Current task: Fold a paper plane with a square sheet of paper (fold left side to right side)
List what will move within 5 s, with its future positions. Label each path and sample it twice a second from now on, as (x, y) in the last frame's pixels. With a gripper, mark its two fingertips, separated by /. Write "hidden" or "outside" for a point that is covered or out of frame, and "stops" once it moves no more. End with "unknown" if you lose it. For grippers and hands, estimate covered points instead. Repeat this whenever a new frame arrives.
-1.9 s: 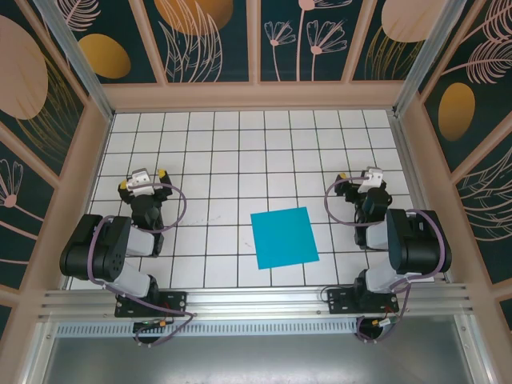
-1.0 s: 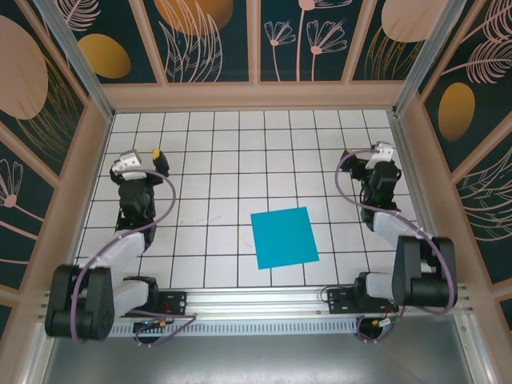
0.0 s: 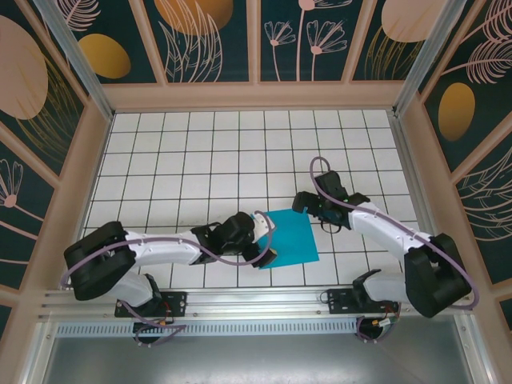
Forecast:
blue paper sheet: (284, 238) (284, 238) (286, 236) (283, 235) (288, 227) (298, 187) (287, 163) (272, 154) (271, 154) (282, 182) (264, 206)
robot's left gripper: (258, 229)/(273, 252) (262, 236)/(276, 259) (267, 234)/(281, 257) (267, 234)/(280, 257) (247, 208)/(266, 226) (229, 184)/(248, 188) (244, 160)/(253, 166) (254, 157)/(258, 164) (256, 160)/(256, 161) (259, 182)/(259, 182) (243, 205)/(243, 205)
robot's right gripper: (299, 205)/(325, 213) (290, 219)/(317, 225) (285, 223)/(312, 228) (288, 228)/(300, 230) (293, 221)/(299, 223) (299, 182)/(302, 182) (296, 143)/(297, 141) (281, 147)/(281, 146) (285, 145)/(286, 144) (295, 161)/(311, 166) (295, 196)/(307, 201)

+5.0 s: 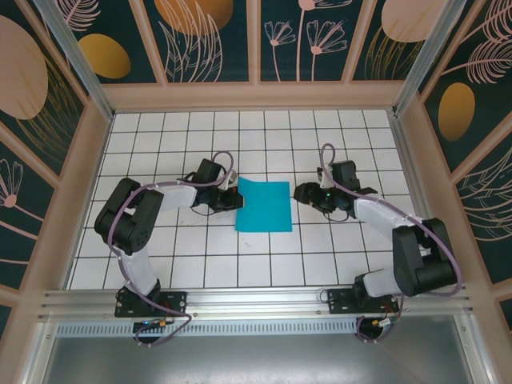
blue paper sheet: (264, 206) (263, 206) (263, 206) (270, 204) (273, 204) stops
robot's left gripper: (243, 205)/(243, 205) (241, 205)/(242, 205) (244, 202)/(252, 200) (262, 196)/(271, 194) (266, 198)/(275, 196) (267, 199)/(276, 197) (267, 199)/(276, 197) (253, 191)/(266, 188) (254, 201)/(266, 198) (257, 203)/(266, 200) (258, 203)/(267, 200)
robot's right gripper: (294, 196)/(306, 201) (278, 201)/(286, 204) (278, 200)/(286, 204) (277, 200)/(285, 203) (280, 194)/(288, 199) (277, 186)/(285, 192) (276, 193)/(278, 195) (280, 196)/(281, 196) (283, 198)/(283, 198) (283, 198)/(285, 199) (295, 190)/(303, 194)

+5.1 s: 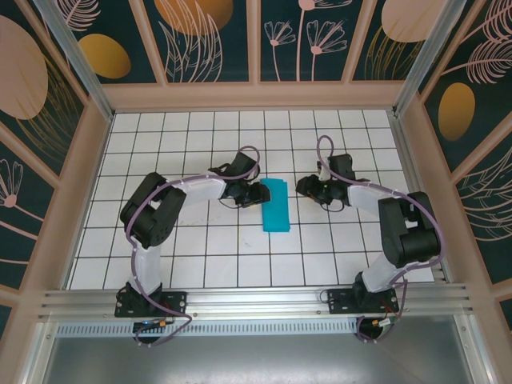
robot's left gripper: (258, 203)/(267, 200) (258, 203)/(268, 201) (258, 203)/(269, 201) (258, 203)/(269, 201) (258, 203)/(269, 201) (258, 203)/(269, 201) (257, 202)/(270, 200) (250, 180)/(265, 177) (263, 187)/(273, 184) (267, 197)/(275, 194) (262, 201)/(271, 199)
robot's right gripper: (297, 189)/(304, 193) (298, 192)/(306, 196) (298, 193)/(306, 197) (295, 194)/(301, 198) (287, 200)/(289, 201) (282, 207)/(283, 207) stops

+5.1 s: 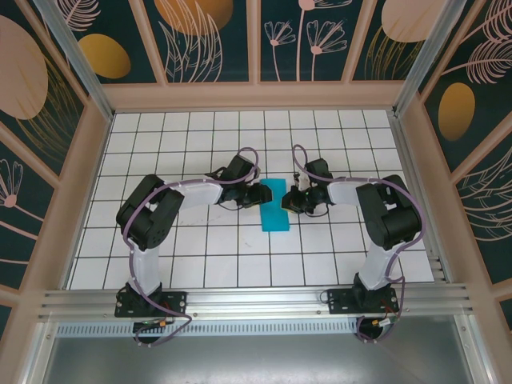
robot's left gripper: (261, 202)/(270, 199) (259, 203)/(268, 200) (253, 196)/(262, 194) (264, 208)/(273, 206) (259, 214)/(268, 212) (260, 217)/(269, 215) (265, 218)/(274, 216) (263, 223)/(272, 222) (262, 231)/(271, 231) (261, 232)/(272, 231) (264, 210)/(273, 207)

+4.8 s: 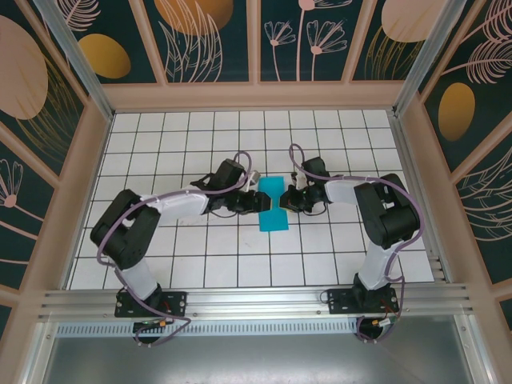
robot's left gripper: (262, 209)/(271, 208) (269, 205)/(277, 202) (267, 207)/(276, 204) (268, 207)/(276, 205) (268, 207)/(276, 205) (267, 201)/(277, 198) (266, 193)/(276, 190) (261, 184)/(271, 180) (259, 174)/(269, 171) (243, 167)/(253, 164) (247, 202)/(257, 199)
robot's right gripper: (280, 207)/(281, 208) (280, 207)/(281, 207) (280, 205)/(282, 206) (281, 213)/(283, 214) (277, 223)/(279, 224) (278, 224)/(279, 224) (278, 224)/(279, 224) (278, 224)/(279, 224) (278, 224)/(279, 224) (279, 210)/(287, 213) (284, 205)/(293, 210)

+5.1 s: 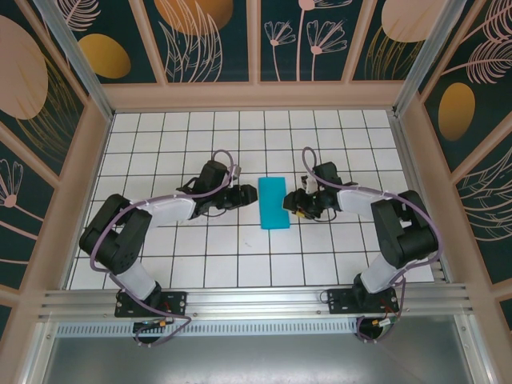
robot's left gripper: (247, 200)/(257, 197) (249, 200)/(259, 197) (251, 196)/(263, 197) (262, 212)/(277, 220) (271, 214)/(288, 224) (269, 215)/(286, 225) (272, 216)/(283, 223) (276, 217)/(281, 219) (275, 216)/(276, 216) (269, 212)/(269, 212) (266, 211)/(266, 211)
robot's right gripper: (284, 207)/(293, 212) (282, 210)/(290, 215) (280, 210)/(287, 215) (279, 203)/(285, 207) (279, 203)/(284, 207) (278, 201)/(282, 206) (278, 202)/(283, 206) (284, 196)/(294, 203) (295, 193)/(306, 200) (288, 210)/(291, 212) (283, 221)/(286, 223)

